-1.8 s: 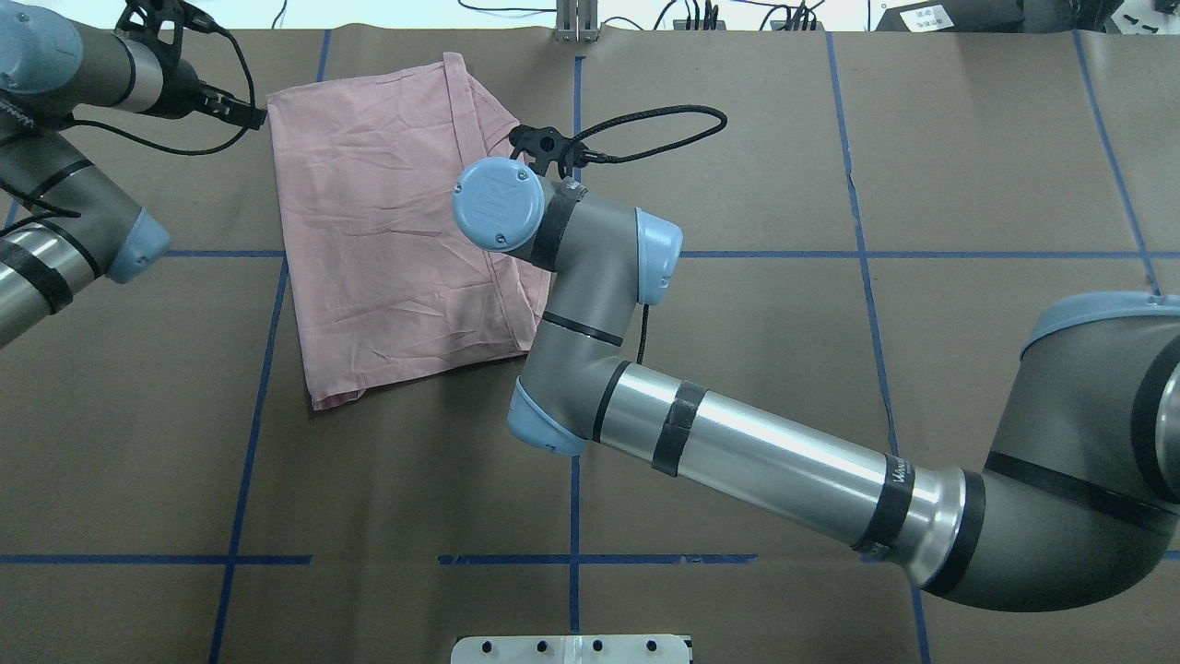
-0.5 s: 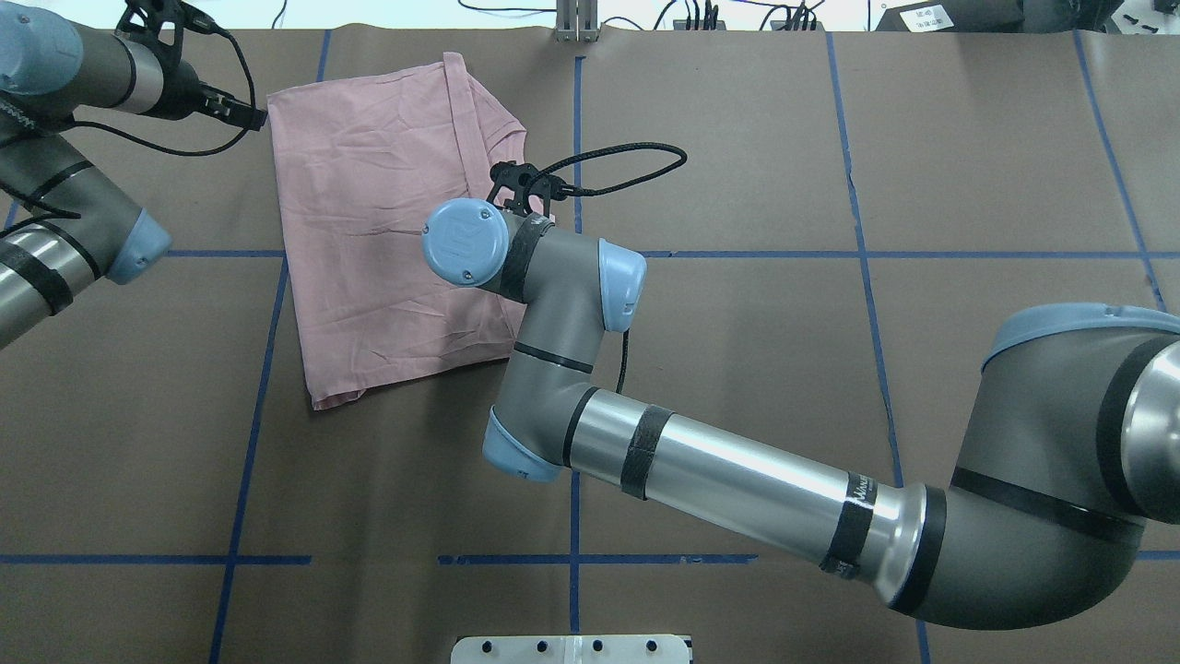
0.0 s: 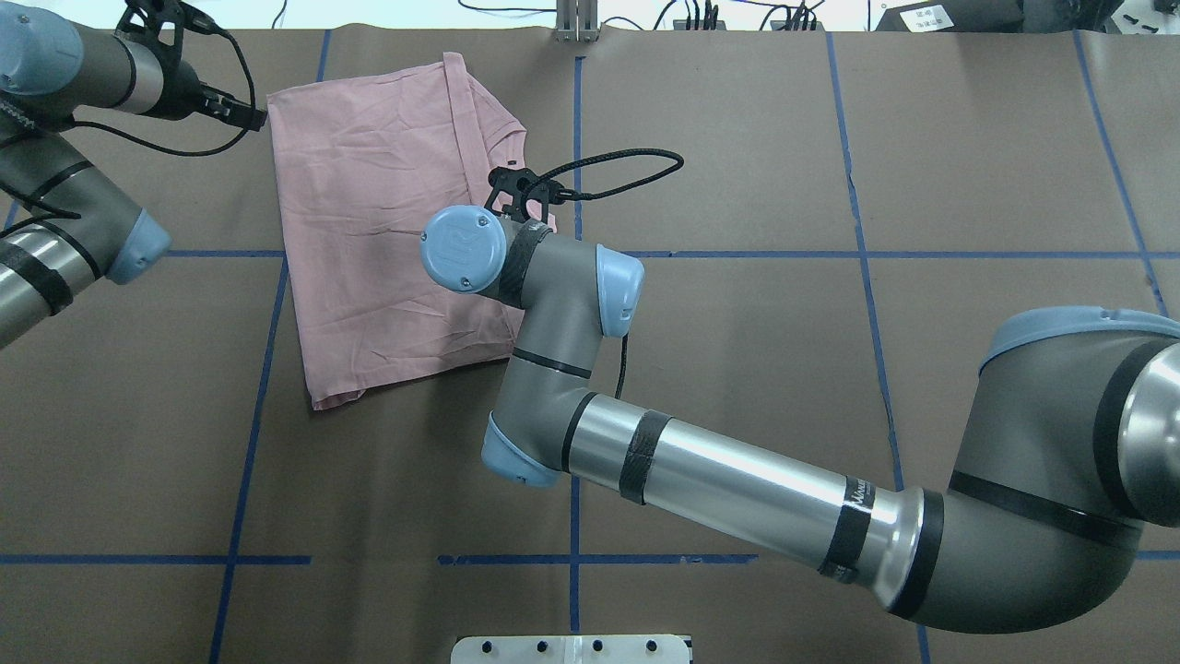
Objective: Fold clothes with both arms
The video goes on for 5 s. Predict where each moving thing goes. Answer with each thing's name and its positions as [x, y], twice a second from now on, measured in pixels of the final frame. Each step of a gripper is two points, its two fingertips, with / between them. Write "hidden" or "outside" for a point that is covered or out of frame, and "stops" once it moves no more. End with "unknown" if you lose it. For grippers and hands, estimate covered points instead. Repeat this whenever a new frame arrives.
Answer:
pink shirt: [406, 231] [407, 231] [427, 246] [449, 263] [534, 334] [543, 342] stops
robot's left gripper: [213, 94]/[268, 120] [213, 94]/[268, 121] [214, 92]/[269, 119] [215, 93]/[270, 120] [219, 97]/[274, 124] [226, 99]/[281, 126] [258, 134]/[314, 151] [311, 269]/[374, 274] [380, 422]/[443, 409] [416, 504]/[459, 492] [414, 518]/[457, 507]
robot's right gripper: [524, 266]/[551, 273] [531, 268]/[545, 272] [534, 266]/[535, 266] [568, 298]/[569, 298] [648, 396]/[649, 397] [672, 421]/[695, 423] [683, 431]/[755, 437] [674, 436]/[750, 443] [686, 407]/[762, 416] stops

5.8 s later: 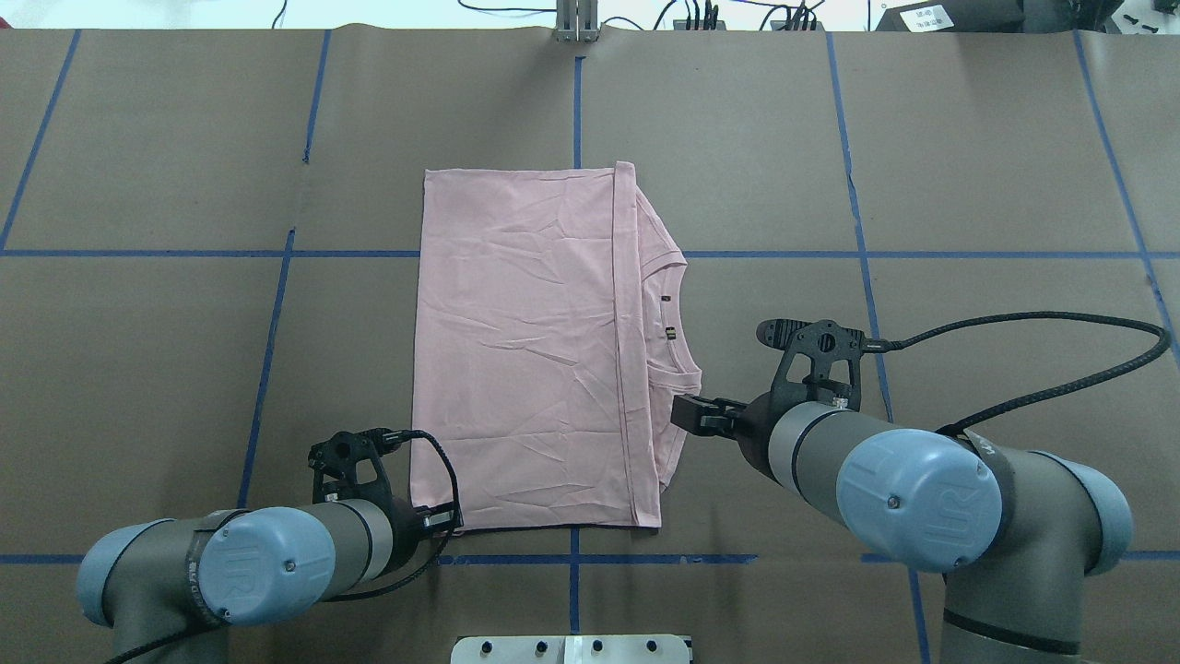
robot's left gripper: [423, 521]/[450, 514] [439, 518]/[441, 517] [443, 517]/[445, 517] stops
robot's right gripper: [688, 404]/[763, 413] [677, 408]/[752, 418] [638, 433]/[696, 448] [627, 458]/[671, 470] [631, 471]/[666, 480] [635, 475]/[668, 484] [636, 475]/[668, 484] [637, 477]/[666, 484] [641, 478]/[664, 484] [654, 479]/[655, 480] [661, 474]/[662, 474]

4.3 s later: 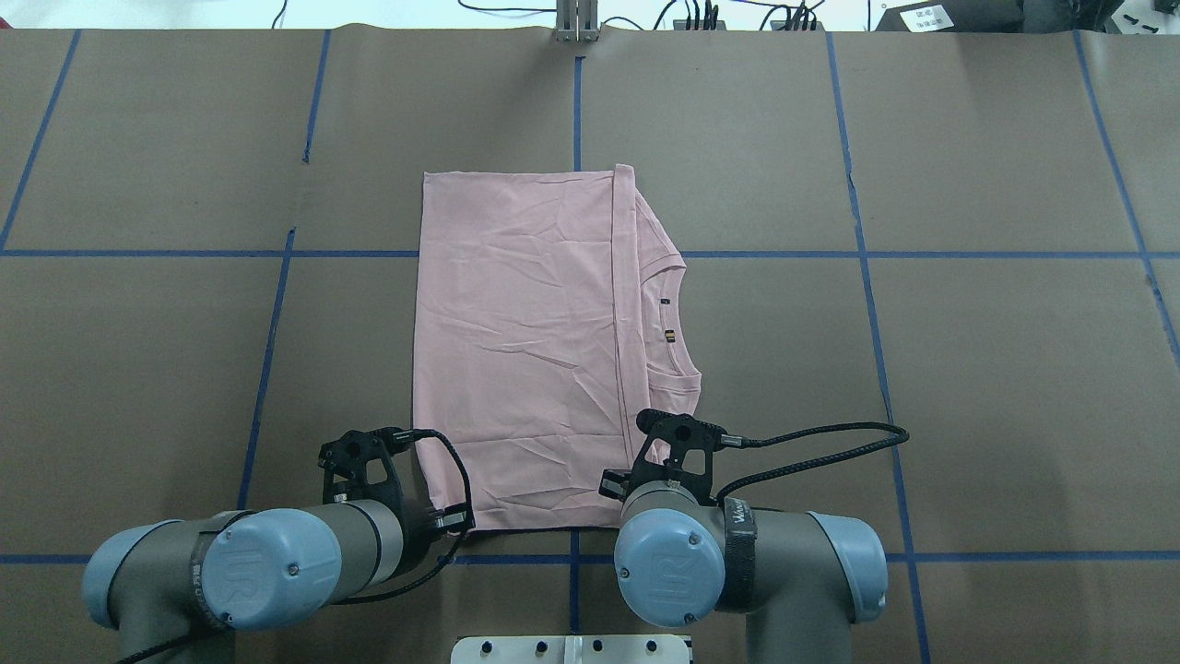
pink shirt: [546, 352] [549, 359] [557, 391] [560, 393] [562, 395] [564, 392] [563, 379] [562, 369] stops
robot's left gripper: [450, 518]/[452, 517] [454, 515]/[456, 515] [435, 538]/[438, 538] [425, 545]/[428, 545] [432, 454]/[434, 454] [444, 358]/[446, 358] [440, 246]/[452, 246] [370, 185]/[437, 196] [296, 147]/[368, 176] [26, 48]/[100, 109] outside
robot's right gripper: [654, 480]/[655, 481] [656, 475]/[657, 475] [688, 489]/[689, 489] [710, 507]/[712, 507] [679, 435]/[680, 436] [663, 337]/[664, 337] [640, 270]/[654, 273] [631, 193]/[695, 203] [738, 148]/[809, 146] [1032, 102]/[1108, 76] outside

